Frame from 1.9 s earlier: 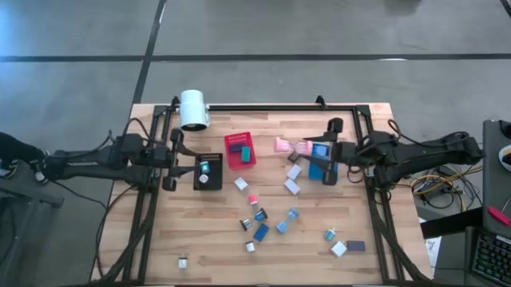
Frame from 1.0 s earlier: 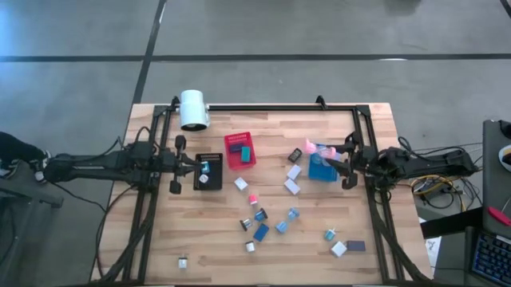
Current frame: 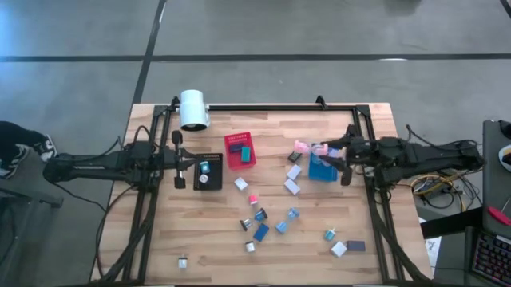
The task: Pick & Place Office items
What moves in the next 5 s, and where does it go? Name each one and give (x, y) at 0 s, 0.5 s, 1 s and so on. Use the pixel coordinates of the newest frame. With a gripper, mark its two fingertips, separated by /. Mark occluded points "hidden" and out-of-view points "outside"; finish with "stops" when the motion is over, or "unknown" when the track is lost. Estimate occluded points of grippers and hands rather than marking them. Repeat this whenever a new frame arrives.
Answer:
pink hourglass timer: (311, 148) hidden hidden hidden hidden hidden hidden hidden (319, 167) stops
robot's right gripper: (319, 156)/(320, 145) (325, 161)/(329, 151) (322, 174)/(324, 163) (322, 173)/(325, 164) (320, 176)/(322, 167) (319, 176)/(321, 167) (317, 176)/(320, 165) (315, 172)/(318, 160) (303, 151)/(304, 139) (315, 152)/(315, 151) (316, 158)/(316, 158)

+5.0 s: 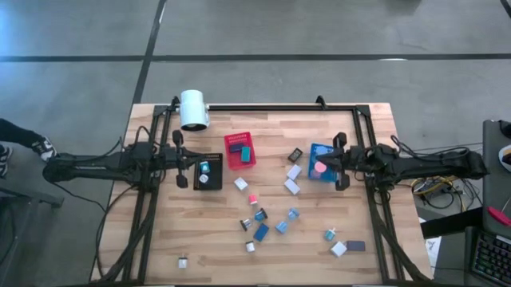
robot's left gripper: (207, 156)/(207, 156) (207, 152)/(207, 152) (213, 150)/(213, 151) (236, 162)/(236, 162) (281, 170)/(280, 174) (296, 183)/(288, 196) (297, 185)/(286, 196) (293, 180)/(285, 189) (292, 183)/(286, 190) stops

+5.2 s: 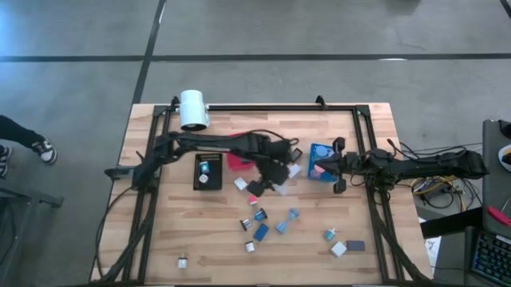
white rectangular eraser: (279, 187) (241, 175) (210, 160) (202, 157) (204, 156) (210, 136) (236, 138) (241, 142) stops
robot's left gripper: (280, 183)/(274, 189) (242, 171)/(238, 179) (206, 155)/(206, 164) (202, 155)/(202, 164) (203, 155)/(203, 163) (209, 136)/(211, 144) (237, 139)/(240, 146) stops

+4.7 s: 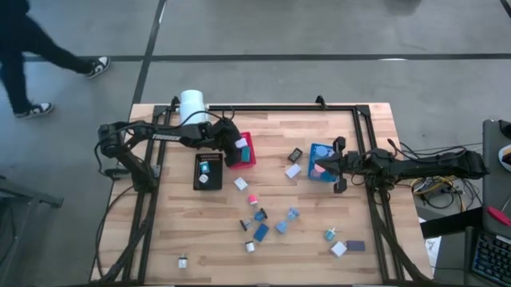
robot's left gripper: (236, 142)/(239, 149) (235, 141)/(238, 147) (234, 141)/(237, 149) (236, 140)/(239, 147) (218, 143)/(217, 147) (204, 155)/(204, 155) (207, 163)/(207, 163) (207, 169)/(207, 169) stops
robot's right gripper: (315, 161)/(315, 161) (315, 161)/(315, 161) (315, 162)/(315, 161) (315, 162)/(315, 162) (315, 161)/(315, 161) (316, 161)/(316, 161) (315, 161)/(315, 161) (314, 163)/(314, 163) (303, 169)/(303, 169) (295, 192)/(295, 191) (294, 223)/(289, 211)

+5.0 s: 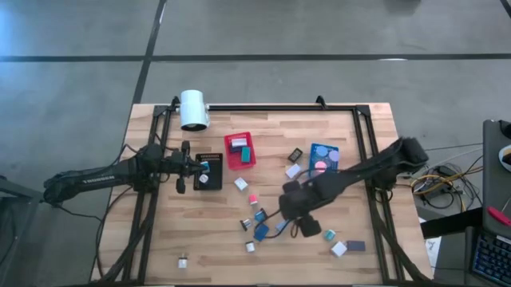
blue hourglass timer: (287, 221) (287, 221) (287, 220) (275, 209) (275, 184) (268, 169) (255, 165) (252, 160) stops
robot's left gripper: (208, 168)/(208, 169) (208, 169)/(208, 169) (208, 169)/(208, 169) (208, 168)/(208, 169) (208, 162)/(208, 163) (208, 150)/(209, 162) (216, 148)/(214, 168) (232, 146)/(231, 166) (244, 147)/(242, 167) (248, 147)/(246, 167) (248, 152)/(246, 163)
robot's right gripper: (294, 223)/(289, 211) (293, 222)/(287, 210) (295, 220)/(290, 212) (281, 211)/(278, 201) (281, 179)/(283, 170) (276, 176)/(276, 167) (263, 170)/(263, 161) (260, 165)/(261, 156) stops

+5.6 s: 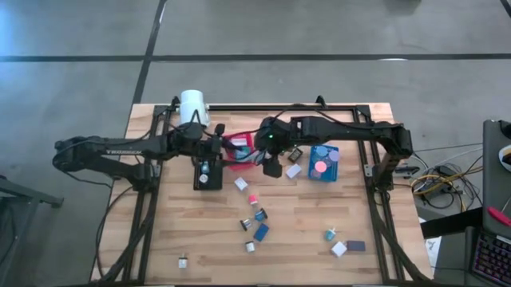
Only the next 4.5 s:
blue hourglass timer: (249, 156) (238, 155) (236, 157) (239, 162) (228, 161) (214, 161) (209, 163) (210, 160) (220, 159) (232, 155)
robot's left gripper: (242, 151)/(241, 163) (224, 149)/(223, 161) (231, 151)/(230, 162) (232, 156)/(230, 167) (221, 155)/(218, 167) (207, 155)/(204, 168) (200, 158)/(197, 170) (201, 155)/(199, 167) (214, 154)/(210, 166) (225, 150)/(222, 162)
robot's right gripper: (258, 163)/(259, 148) (263, 159)/(264, 144) (271, 165)/(271, 152) (291, 161)/(291, 153) (307, 159)/(307, 158) (312, 164)/(312, 164) (311, 165)/(311, 165) (311, 164)/(311, 163) (293, 166)/(291, 152) (277, 166)/(275, 142)

